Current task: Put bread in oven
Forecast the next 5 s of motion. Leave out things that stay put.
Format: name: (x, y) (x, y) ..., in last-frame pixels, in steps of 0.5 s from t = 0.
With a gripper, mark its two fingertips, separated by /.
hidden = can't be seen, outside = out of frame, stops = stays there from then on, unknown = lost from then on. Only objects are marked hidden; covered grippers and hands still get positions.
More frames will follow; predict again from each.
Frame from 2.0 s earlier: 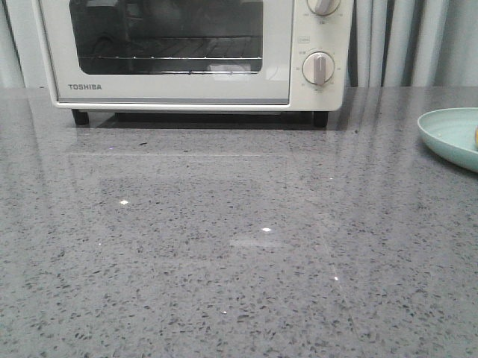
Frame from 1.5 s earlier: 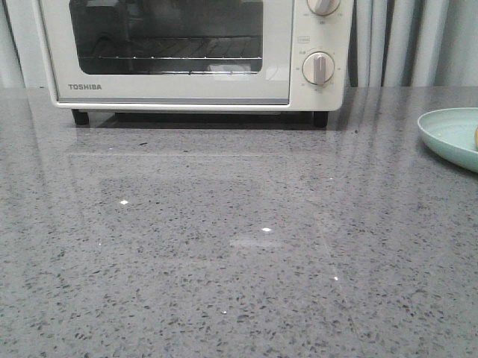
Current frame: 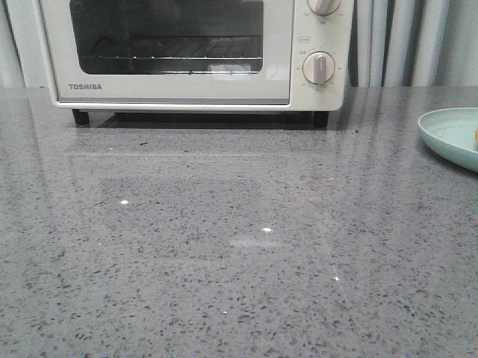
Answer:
toaster oven door with glass window: (170, 45) (170, 45) (170, 45) (170, 45) (170, 45) (170, 45) (170, 45) (156, 80) (154, 115) (155, 130) (155, 130)

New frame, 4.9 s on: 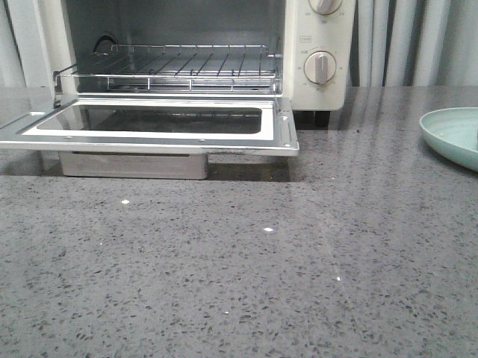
golden croissant bread: (477, 137) (477, 137) (477, 137) hidden hidden hidden (295, 8) (201, 27) (178, 31) (176, 38) (184, 38)
right gripper: outside outside outside outside outside outside outside (193, 7)/(155, 0) (170, 16)/(130, 6) (170, 27)/(131, 23) (178, 29)/(144, 31)

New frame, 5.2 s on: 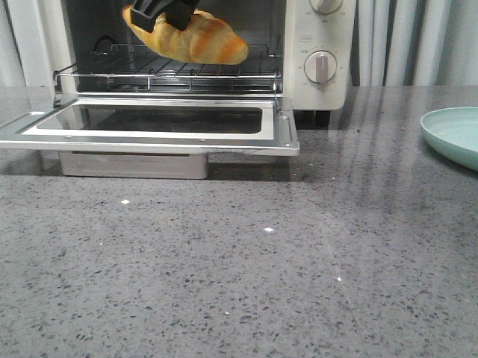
golden croissant bread: (186, 37) (198, 45) stops
right gripper: (180, 28)/(147, 29) (173, 33)/(145, 28) (158, 34)/(137, 20) outside outside outside outside outside outside outside outside

